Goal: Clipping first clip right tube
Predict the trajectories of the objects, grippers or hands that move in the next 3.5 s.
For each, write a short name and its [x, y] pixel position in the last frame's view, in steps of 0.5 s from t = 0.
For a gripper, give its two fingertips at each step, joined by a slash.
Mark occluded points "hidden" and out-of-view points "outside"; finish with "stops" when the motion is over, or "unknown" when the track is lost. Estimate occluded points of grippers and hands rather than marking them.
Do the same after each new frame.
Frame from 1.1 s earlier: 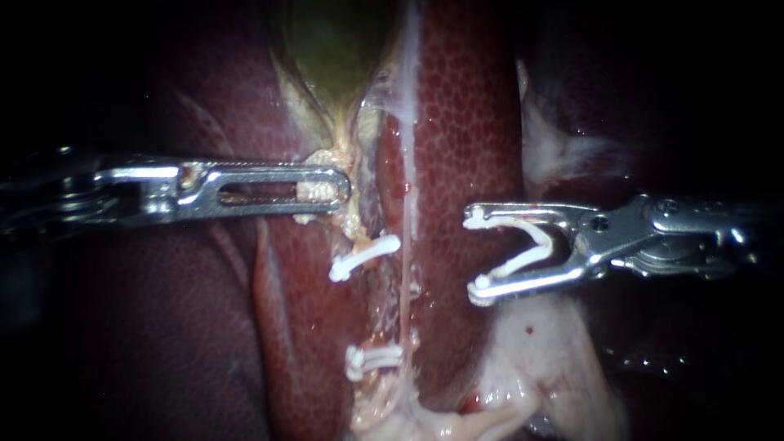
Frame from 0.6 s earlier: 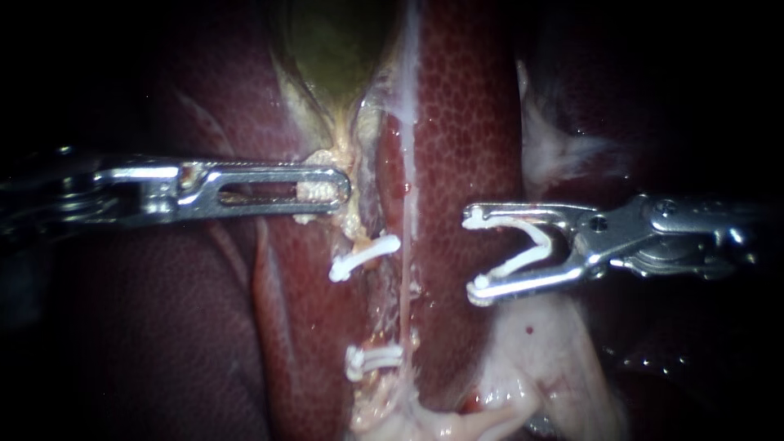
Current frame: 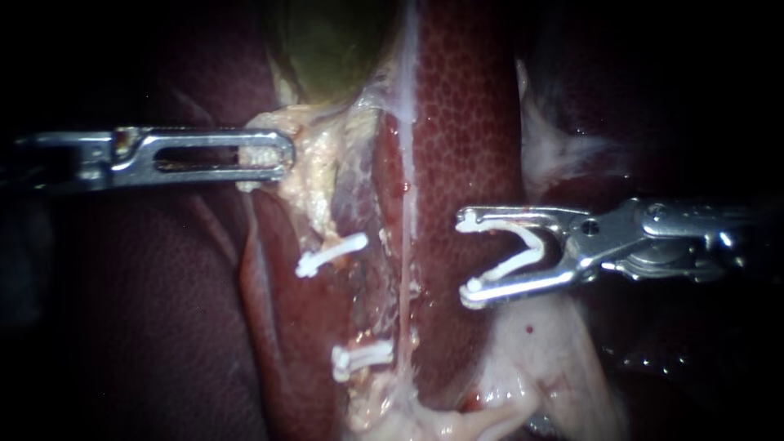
white surgical clip: [502, 252] [488, 263] [457, 287] [437, 310] [417, 317] [402, 322] [394, 323] [391, 327]
gallbladder neck with fatty tissue: [307, 162] [286, 152] stops
single white duct clip: [332, 255] [306, 247] stops
pair of white duct clips: [363, 358] [350, 356] stops
left gripper: [295, 153]/[292, 159] [267, 138]/[264, 145] stops
right gripper: [457, 217]/[461, 301] [445, 229]/[446, 310] [420, 256]/[416, 331] [404, 282]/[402, 348] [386, 289]/[377, 353] [372, 294]/[360, 356] [365, 298]/[355, 356] [355, 325]/[353, 337]

